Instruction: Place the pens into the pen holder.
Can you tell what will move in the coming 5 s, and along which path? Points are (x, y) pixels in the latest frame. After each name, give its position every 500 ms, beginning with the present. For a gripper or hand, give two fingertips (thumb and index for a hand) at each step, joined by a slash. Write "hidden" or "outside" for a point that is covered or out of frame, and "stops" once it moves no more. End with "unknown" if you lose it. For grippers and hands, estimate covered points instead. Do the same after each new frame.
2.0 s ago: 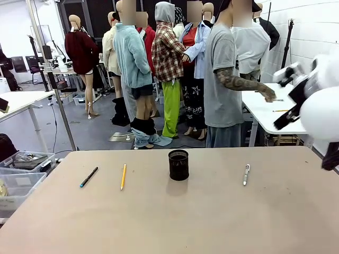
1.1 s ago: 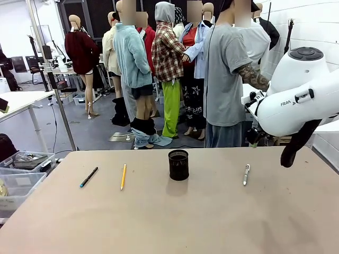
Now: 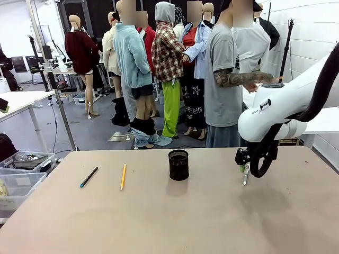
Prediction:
silver pen: (246, 175) (246, 175) (246, 175) (247, 175) (245, 173) (216, 132) (179, 94) (184, 132) (178, 132) (174, 141) (174, 145)
yellow pencil: (274, 80) (267, 70) (267, 70) (265, 70) (261, 70) hidden (268, 73) hidden hidden hidden hidden
gray pen with white end: (269, 79) (261, 74) (261, 76) (257, 76) hidden hidden hidden hidden hidden hidden hidden
hand on the left: (273, 77)/(274, 81) (264, 70)/(265, 74) (265, 72)/(266, 76) (274, 86)/(273, 90) (276, 96)/(274, 99) outside (272, 83)/(268, 90) outside outside outside outside
hand on the right: (256, 86)/(254, 91) (260, 79)/(256, 83) (258, 81)/(254, 85) (259, 74)/(259, 79) (258, 71)/(259, 75) outside outside outside outside outside outside
robot's right gripper: (264, 168)/(243, 170) (262, 174)/(241, 175) (258, 174)/(240, 174) (250, 174)/(244, 174) (244, 171)/(241, 171) (219, 133)/(217, 134) (178, 95)/(176, 96) (183, 133)/(183, 134) (176, 131)/(176, 132) (173, 140)/(173, 141) (173, 145)/(173, 146)

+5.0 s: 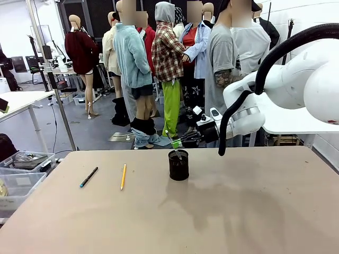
silver pen: (174, 145) (177, 164) stops
yellow pencil: hidden hidden hidden (265, 74) (265, 74) (266, 75) (268, 72) (268, 72) (265, 74) (260, 75) (253, 78)
dark pen with red end: hidden hidden hidden (262, 92) (262, 92) (269, 79) (266, 73) (264, 74) (260, 75) (257, 77) (251, 80)
gray pen with white end: hidden hidden hidden (260, 77) (260, 77) (261, 77) (263, 74) (262, 75) (260, 75) (256, 77) (251, 80)
hand on the left: outside outside outside (262, 77)/(260, 82) (261, 78)/(258, 83) (263, 78)/(262, 82) (264, 75)/(263, 79) (263, 75)/(263, 79) (261, 76)/(260, 80) (256, 76)/(256, 81) (251, 78)/(250, 84)
hand on the right: outside outside outside (257, 86)/(262, 88) (260, 91)/(264, 92) (268, 76)/(270, 79) (265, 70)/(268, 74) (261, 72)/(265, 77) (259, 73)/(263, 77) (256, 74)/(259, 79) (251, 78)/(252, 82)
robot's left gripper: (6, 109)/outside (6, 109)/outside (6, 109)/outside (6, 109)/outside (6, 109)/outside (11, 108)/outside (74, 125)/(56, 120) (83, 138)/(67, 133) (86, 155)/(71, 152) (92, 166)/(78, 165) (97, 174)/(83, 173)
robot's right gripper: (173, 145)/(173, 146) (175, 148)/(175, 151) (203, 136)/(201, 142) (277, 131)/(269, 138) outside/(336, 148) outside stops

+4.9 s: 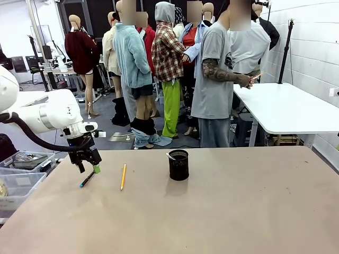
black pen with blue end: (89, 177) (89, 177) (89, 177) (89, 177) (89, 177) (89, 177) (92, 172) (105, 161) (122, 153) (109, 147) (74, 146)
yellow pencil: (254, 78) (253, 76) (232, 86) (217, 93) (195, 97) (173, 98) (161, 98) (169, 101) (180, 99) (174, 113) (175, 140)
dark pen with red end: (251, 80) (249, 79) (229, 88) (215, 94) (197, 98) (175, 99) (163, 99) (170, 102) (181, 101) (175, 117) (176, 144)
gray pen with white end: (251, 80) (248, 79) (229, 88) (215, 94) (195, 98) (173, 99) (162, 99) (170, 102) (180, 103) (176, 124) (177, 148)
hand on the left: (251, 78)/(251, 84) (248, 78)/(248, 84) (227, 87)/(226, 93) (213, 92)/(212, 98) (195, 96)/(200, 101) (172, 97)/(184, 103) (160, 97)/(174, 105) (167, 99)/(177, 106) (178, 98)/(188, 101) (173, 116)/(183, 116) (172, 137)/(181, 138)
hand on the right: (252, 78)/(253, 83) (250, 77)/(252, 81) (232, 85)/(229, 91) (219, 91)/(212, 98) (220, 124)/(219, 130) (219, 145)/(223, 151) (213, 145)/(216, 151) (221, 146)/(224, 152) (236, 147)/(239, 153) (231, 146)/(235, 152) (228, 145)/(232, 150)
robot's left gripper: (97, 173)/(83, 172) (94, 177)/(80, 175) (96, 177)/(81, 175) (98, 180)/(83, 178) (93, 177)/(84, 175) (92, 177)/(90, 177) (93, 174)/(91, 174) (105, 160)/(104, 159) (124, 153)/(124, 152) (114, 147)/(115, 146) (73, 147)/(75, 146)

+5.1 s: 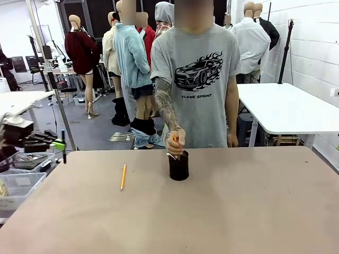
black pen with blue end: (64, 147) (69, 147) (103, 137) (137, 130) (141, 130) (156, 131) (168, 130) (179, 135) (183, 143) (181, 156) (180, 161)
yellow pencil: (176, 147) (175, 156) (172, 156) stops
dark pen with red end: (177, 150) (176, 160) stops
gray pen with white end: (179, 153) (180, 164) stops
hand on the left: (173, 141)/(182, 143) (156, 130)/(176, 119) (149, 147)/(143, 150) (146, 147)/(143, 151) (146, 147)/(144, 151) (149, 147)/(147, 151) (160, 146)/(157, 151) stops
hand on the right: (228, 144)/(232, 149) (225, 144)/(229, 149) (215, 146)/(219, 151) (206, 146)/(210, 151) (206, 146)/(209, 151) (210, 144)/(213, 149) (215, 145)/(218, 150) stops
robot's left gripper: (65, 148)/(66, 146) (68, 148)/(70, 147) (103, 138)/(105, 136) (136, 130)/(137, 129) (143, 130)/(144, 129) (157, 131)/(159, 130) (170, 130)/(171, 129) (180, 136)/(182, 134) (184, 143)/(185, 142) (181, 144)/(184, 141) (171, 134)/(175, 130)

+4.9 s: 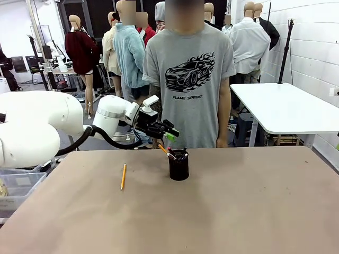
robot's left gripper: (174, 138)/(179, 134) (152, 119)/(153, 116) (135, 142)/(131, 140) (136, 154)/(129, 153) (135, 152)/(128, 151) (134, 162)/(124, 163) (126, 170)/(116, 170) (127, 174)/(117, 175) (129, 173)/(119, 173) (128, 175)/(120, 175) (125, 175)/(123, 175)

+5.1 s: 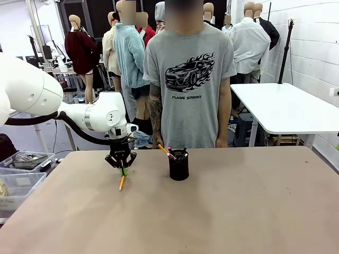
yellow pencil: (123, 177) (128, 161) (137, 143) (143, 137) (148, 133) (165, 117) (178, 122) (183, 128) (184, 137) (183, 143) (182, 145)
robot's left gripper: (125, 175)/(123, 175) (129, 162)/(128, 162) (140, 141)/(139, 140) (152, 129)/(152, 129) (151, 130)/(150, 130) (166, 114)/(165, 114) (179, 120)/(178, 119) (183, 123)/(184, 123) (186, 135)/(186, 135) (184, 141)/(184, 140) (182, 144)/(184, 141)

